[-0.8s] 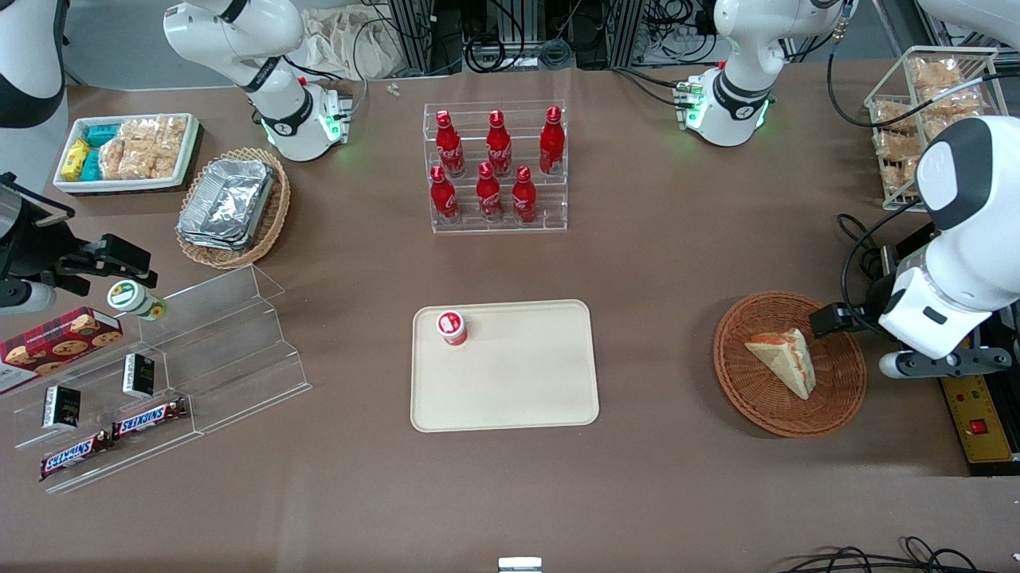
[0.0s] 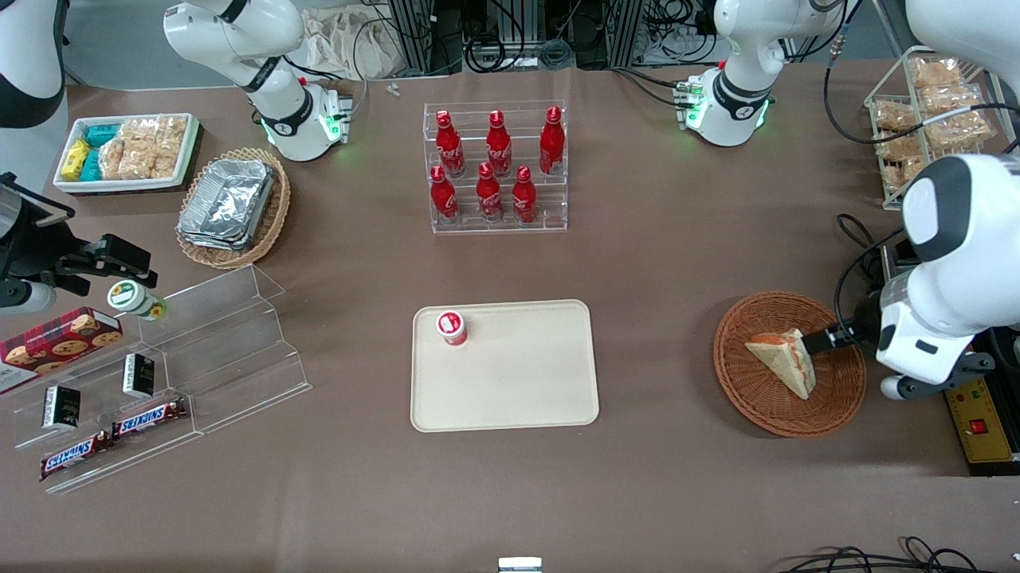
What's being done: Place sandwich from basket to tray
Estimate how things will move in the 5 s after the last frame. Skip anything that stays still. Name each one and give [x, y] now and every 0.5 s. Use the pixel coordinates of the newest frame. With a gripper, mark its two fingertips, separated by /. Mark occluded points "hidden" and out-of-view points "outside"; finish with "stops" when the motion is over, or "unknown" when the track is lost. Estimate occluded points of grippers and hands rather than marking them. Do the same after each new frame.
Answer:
triangular sandwich: [784, 360] [784, 360] [784, 360] [784, 360] [784, 360] [785, 361] [799, 364] [837, 352] [725, 356] [626, 372] [570, 380]
gripper: [809, 349]/[860, 332] [794, 359]/[836, 332] [783, 363]/[821, 338] [775, 361]/[810, 336] [766, 356]/[799, 334] [776, 350]/[788, 341] [790, 350]/[796, 346] [838, 334]/[848, 331] [725, 326]/[735, 326] [604, 355]/[612, 356] [566, 361]/[574, 361]

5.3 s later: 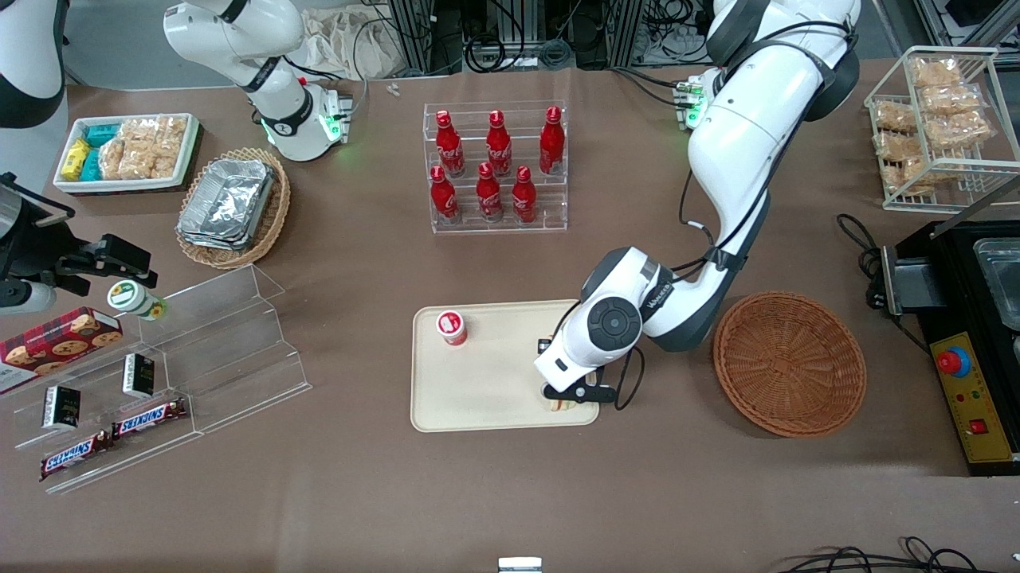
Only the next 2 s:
gripper: [560, 357]/[568, 357] [553, 361]/[588, 362] [628, 401]/[679, 394] [766, 390]/[821, 373] [844, 326]/[900, 312]

